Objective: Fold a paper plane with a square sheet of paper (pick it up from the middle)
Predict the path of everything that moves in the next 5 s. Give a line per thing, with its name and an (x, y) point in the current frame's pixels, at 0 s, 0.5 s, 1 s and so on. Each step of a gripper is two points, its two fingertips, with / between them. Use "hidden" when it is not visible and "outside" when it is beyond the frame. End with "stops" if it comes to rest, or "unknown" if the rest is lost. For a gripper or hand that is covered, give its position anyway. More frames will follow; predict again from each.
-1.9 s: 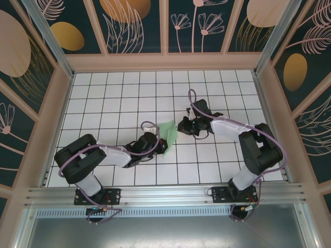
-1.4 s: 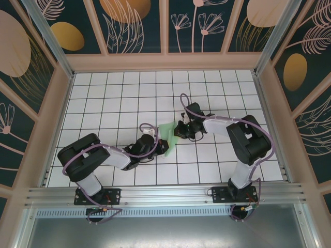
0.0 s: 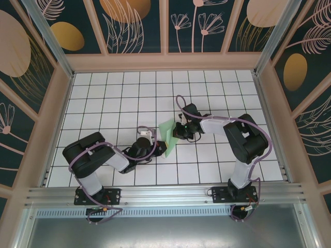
robot's right gripper: (174, 136)/(174, 136) (174, 136)/(174, 136) (174, 136)/(175, 136) (173, 133)/(175, 133) (171, 148)/(172, 148) (167, 150)/(169, 150) (167, 152)/(171, 152) (166, 151)/(169, 152) stops

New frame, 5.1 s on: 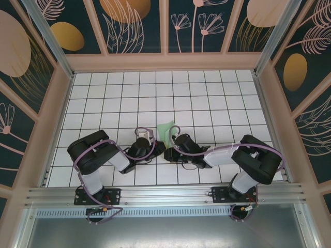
robot's left gripper: (166, 145)/(166, 145) (166, 145)/(166, 145) (166, 145)/(166, 145) (166, 145)/(166, 145) (165, 144)/(165, 144) (163, 145)/(164, 145) (163, 145)/(164, 145) (162, 145)/(163, 145) (160, 144)/(163, 143) (155, 140)/(160, 138) (158, 140)/(162, 138)
robot's right gripper: (165, 155)/(167, 155) (166, 154)/(167, 154) (167, 153)/(170, 152) (174, 141)/(175, 141) (172, 141)/(173, 141) (172, 140)/(172, 140) (170, 139)/(171, 139) (165, 136)/(166, 136) stops

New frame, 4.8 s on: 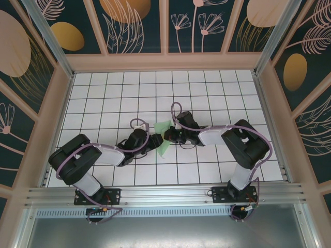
robot's right gripper: (164, 137)/(165, 137) (164, 134)/(165, 134) (170, 133)/(171, 134) (172, 131)/(175, 131) (173, 132)/(176, 134) (170, 132)/(173, 134) (167, 129)/(168, 129) (166, 127)/(166, 127) stops

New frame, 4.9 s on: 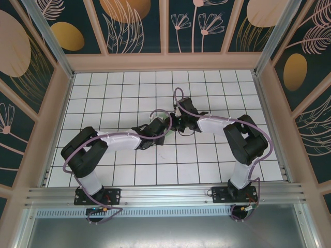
light green folded paper: (164, 129) (166, 128) (168, 127) (171, 127) (175, 128) (180, 130) (182, 132) (181, 131) (179, 132) stops
robot's left gripper: (156, 135)/(160, 135) (159, 135)/(160, 135) (166, 136)/(167, 136) (168, 135)/(169, 135) (172, 135)/(172, 135) (174, 138)/(175, 138) (178, 140)/(179, 140) stops
robot's right gripper: (164, 125)/(165, 126) (164, 125)/(167, 127) (175, 125)/(179, 127) (177, 125)/(178, 126) (177, 129)/(178, 129) (180, 135)/(181, 136) (184, 138)/(185, 139) (184, 138)/(185, 138) (184, 137)/(185, 137) stops

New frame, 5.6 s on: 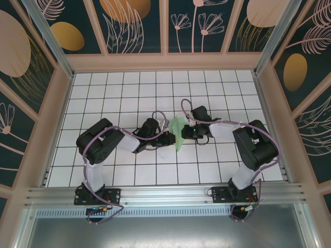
robot's left gripper: (176, 140)/(177, 140) (176, 140)/(176, 140) (176, 139)/(176, 139) (176, 139)/(176, 139) (176, 139)/(176, 139) (176, 139)/(176, 139) (174, 138)/(176, 137) (171, 132)/(174, 131) (171, 129)/(171, 129) stops
robot's right gripper: (183, 135)/(184, 135) (181, 133)/(181, 133) (177, 141)/(177, 141) (177, 141)/(178, 142) (178, 144)/(178, 144) (177, 145)/(177, 145) (176, 144)/(177, 144) (176, 144)/(176, 144) (177, 143)/(177, 143) (174, 139)/(174, 139) (173, 143)/(174, 143)

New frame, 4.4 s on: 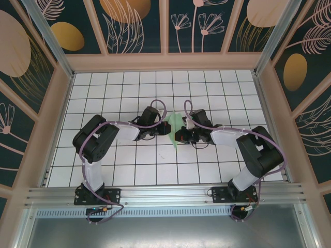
robot's left gripper: (170, 129)/(171, 129) (170, 130)/(170, 130) (169, 129)/(172, 129) (164, 118)/(167, 117) (173, 124)/(175, 124) (173, 126)/(174, 126) (173, 126)/(174, 125) (173, 124)/(174, 124) (173, 120)/(174, 119) (175, 118)/(177, 117) (171, 111)/(174, 111)

